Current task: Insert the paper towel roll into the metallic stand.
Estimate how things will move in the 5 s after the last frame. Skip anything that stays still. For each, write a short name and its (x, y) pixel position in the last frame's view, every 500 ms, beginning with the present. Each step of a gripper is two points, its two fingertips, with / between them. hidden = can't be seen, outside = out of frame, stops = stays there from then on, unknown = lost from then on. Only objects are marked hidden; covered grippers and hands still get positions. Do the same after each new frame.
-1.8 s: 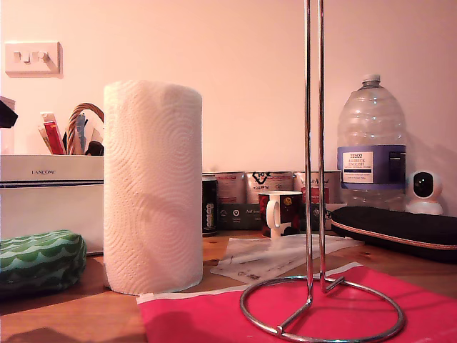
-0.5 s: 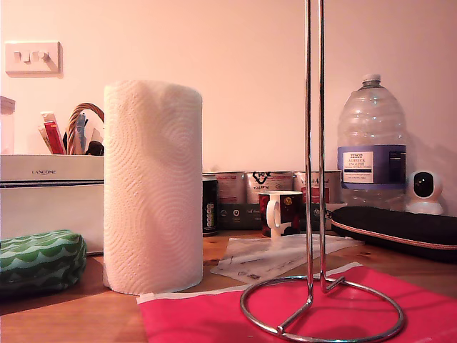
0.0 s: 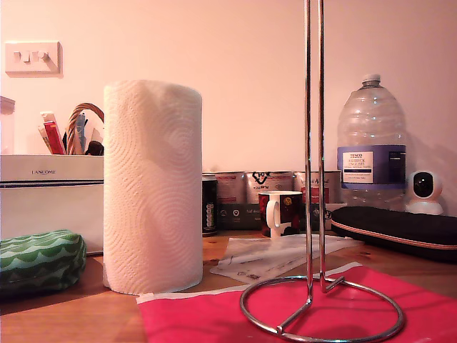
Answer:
chrome wire towel stand: (319, 170) (319, 170) (319, 170) (319, 170) (319, 170) (319, 170) (319, 170) (318, 161) (317, 154) (315, 154) (313, 154)
right gripper: outside outside (406, 107)/(412, 115) (372, 166)/(379, 173) (331, 194)/(336, 199) (321, 231)/(327, 230) (303, 247)/(309, 243) (306, 241)/(310, 237) (310, 232)/(313, 227) (320, 211)/(323, 206) (330, 189)/(333, 184)

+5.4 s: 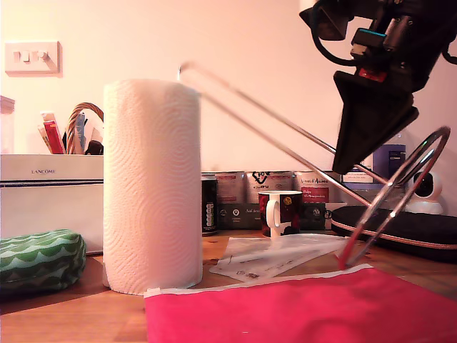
white paper towel roll: (153, 186) (153, 186) (153, 186) (151, 186) (153, 140) (154, 94) (152, 71) (150, 48) (148, 25) (146, 2) (186, 6)
chrome wire towel stand: (311, 154) (321, 152) (332, 151) (336, 151) (347, 128) (358, 104) (362, 79) (365, 54) (368, 29) (371, 4) (355, 15)
left gripper: outside outside (148, 86)/(158, 89) (149, 98)/(159, 97) (150, 68)/(157, 68) (150, 39)/(156, 39) outside outside outside outside outside
right gripper: (338, 172)/(341, 167) (359, 162)/(361, 157) (379, 151)/(382, 146) (384, 149)/(386, 144) (402, 125)/(402, 119) (419, 101)/(418, 95) outside outside outside outside outside

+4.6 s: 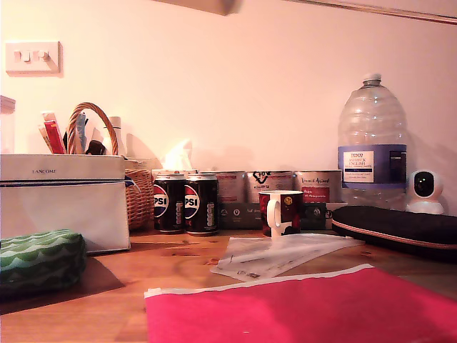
white paper towel roll: (187, 1) (185, 8) (183, 14) (181, 20) (181, 33) (186, 49) (201, 63) (192, 81) (193, 84) stops
chrome wire towel stand: (376, 3) (350, 19) (325, 34) (300, 50) (266, 69) (256, 101) (254, 112) (227, 134) (225, 145) (224, 153) (224, 151)
left gripper: outside outside outside (132, 0)/(132, 0) outside outside outside (174, 8)/(182, 11) (183, 8)/(190, 12) (190, 8)/(197, 13) (193, 8)/(199, 13)
right gripper: outside outside outside (360, 64)/(358, 57) (304, 84)/(303, 79) (298, 124)/(298, 119) (280, 137)/(281, 133) (240, 170)/(242, 167) (235, 189)/(238, 187) (234, 201)/(238, 199) (251, 180)/(259, 181)

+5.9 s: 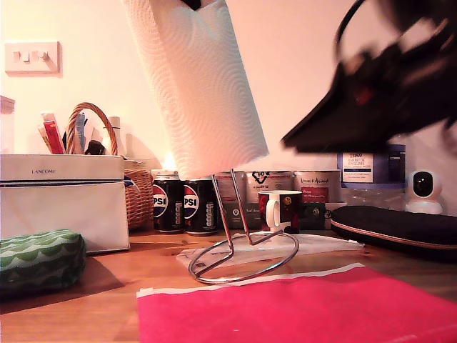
white paper towel roll: (197, 83) (203, 91) (208, 109) (217, 124) (231, 127) (241, 123) (248, 118) (255, 113) (252, 113) (248, 83) (264, 154)
chrome wire towel stand: (223, 147) (223, 147) (226, 148) (231, 154) (241, 158) (248, 158) (253, 158) (257, 159) (258, 159) (254, 158) (263, 161)
clear plastic bag: (267, 249) (269, 249) (273, 250) (276, 253) (281, 256) (285, 258) (287, 258) stops
left gripper: (197, 9)/(202, 14) (204, 28)/(208, 30) (210, 49)/(213, 51) (219, 59)/(222, 61) (232, 55)/(234, 57) (242, 48)/(244, 51) (248, 41)/(250, 44) (254, 34)/(256, 38) (256, 35)/(257, 39) (248, 7)/(250, 11) outside

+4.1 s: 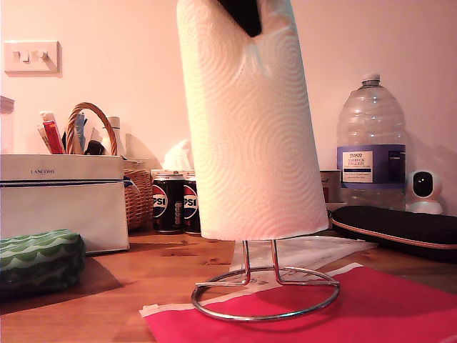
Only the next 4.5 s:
white paper towel roll: (251, 113) (247, 76) (268, 174) (274, 178) stops
chrome wire towel stand: (258, 159) (253, 158) (266, 162) stops
left gripper: (256, 36)/(257, 39) (246, 0)/(248, 4) outside outside outside outside outside outside outside outside

